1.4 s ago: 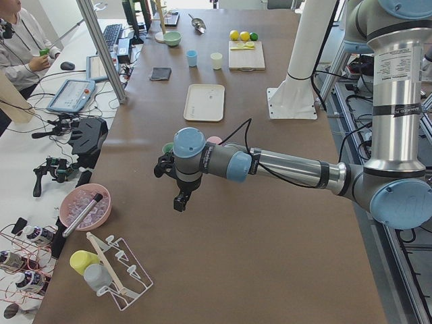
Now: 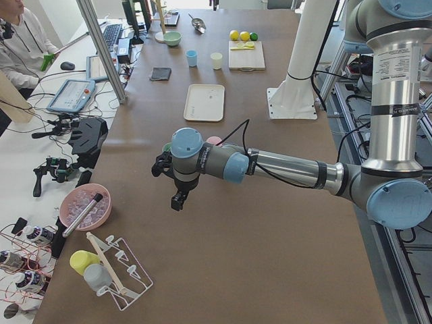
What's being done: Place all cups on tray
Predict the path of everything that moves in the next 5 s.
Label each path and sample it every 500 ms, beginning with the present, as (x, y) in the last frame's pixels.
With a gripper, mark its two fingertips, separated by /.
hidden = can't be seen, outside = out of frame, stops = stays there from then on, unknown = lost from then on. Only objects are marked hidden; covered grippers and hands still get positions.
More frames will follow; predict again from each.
pink cup: (214, 146) (214, 146) (214, 146) (214, 146) (214, 146) (214, 146) (214, 146) (213, 135) (212, 122) (212, 107) (211, 106)
robot's left gripper: (180, 207)/(192, 187) (181, 197)/(191, 178) (185, 175)/(192, 156) (188, 158)/(193, 141) (195, 150)/(199, 135) (201, 152)/(205, 137) (208, 157)/(212, 143) (213, 156)/(214, 153) (210, 125)/(210, 125) (212, 110)/(212, 109) (210, 111)/(210, 110)
robot's right gripper: (214, 10)/(210, 6) (214, 13)/(209, 9) (211, 21)/(208, 17) (210, 35)/(207, 31) (212, 48)/(210, 43) (215, 55)/(212, 50) (215, 57)/(214, 54) (215, 56)/(215, 55) (210, 57)/(210, 57) (211, 72)/(211, 72) (213, 79)/(213, 78)

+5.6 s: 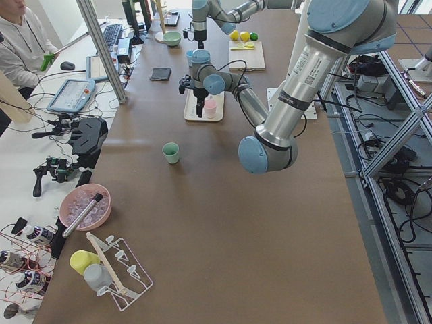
green cup: (171, 153) (171, 153) (171, 153) (171, 153) (171, 150) (172, 140) (173, 130) (189, 108) (193, 107) stops
blue cup: (192, 58) (192, 58) (192, 58) (192, 58) (191, 59) (190, 62) (189, 65) (193, 74) hidden (197, 83) (197, 83)
robot's left gripper: (201, 117)/(203, 107) (178, 130)/(184, 119) (167, 143)/(174, 132) (161, 152)/(168, 140) (159, 164)/(166, 153) (169, 159)/(170, 157) (174, 130)/(174, 129) (190, 112)/(190, 112) (193, 112)/(193, 112) (185, 117)/(188, 105) (171, 140)/(178, 127)
robot's right gripper: (202, 64)/(202, 59) (191, 45)/(191, 39) (190, 46)/(190, 40) (192, 52)/(192, 46) (192, 55)/(192, 51) (189, 54)/(189, 54) (190, 63)/(190, 63) (195, 74)/(195, 74) (198, 80)/(198, 78) (192, 66)/(193, 61) (191, 41)/(191, 36)

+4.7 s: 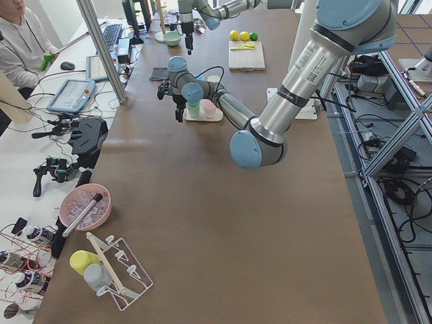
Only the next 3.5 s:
robot's left gripper: (179, 124)/(183, 112) (167, 156)/(176, 142) (169, 194)/(181, 178) (178, 209)/(189, 191) (185, 213)/(195, 194) stops
robot's right gripper: (189, 52)/(191, 48) (194, 33)/(193, 28) (204, 19)/(202, 13) (206, 14)/(204, 8) stops

